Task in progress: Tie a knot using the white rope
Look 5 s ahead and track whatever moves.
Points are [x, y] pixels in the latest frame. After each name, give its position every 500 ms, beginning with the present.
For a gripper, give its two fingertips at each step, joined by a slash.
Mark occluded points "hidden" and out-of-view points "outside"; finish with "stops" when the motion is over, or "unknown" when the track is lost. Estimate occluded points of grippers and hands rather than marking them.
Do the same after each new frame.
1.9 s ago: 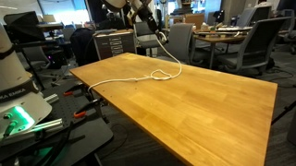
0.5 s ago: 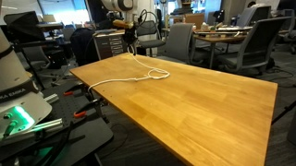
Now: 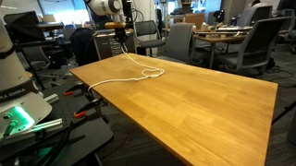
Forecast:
gripper: [124, 48]/[123, 48] [124, 46]/[121, 47] [130, 50]/[123, 51] [138, 58]/[128, 58] [140, 58]/[131, 57] [155, 74]/[147, 71] [156, 80]/[148, 76] [157, 72]/[147, 67] [148, 74]/[137, 67] [145, 76]/[136, 70] [149, 81]/[141, 76]

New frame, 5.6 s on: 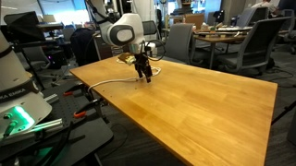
white rope: [133, 74] [133, 74] [133, 74] [133, 74] [135, 71] [141, 65] [157, 51] [170, 41] [172, 44] [173, 47] [173, 54]
gripper: [149, 82]/[141, 78] [149, 77]/[142, 73] [145, 81]/[138, 78] [142, 80]/[140, 79] [144, 74]/[144, 74] [153, 43]/[153, 43] [167, 10]/[167, 10] outside outside outside [180, 3]/[180, 3]

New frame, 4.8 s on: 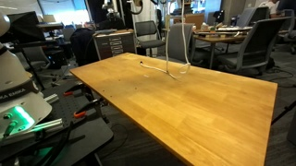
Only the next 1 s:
white rope: [174, 49] [171, 61] [168, 73]
gripper: outside [181, 13]/[181, 13] [161, 50]/[161, 49]

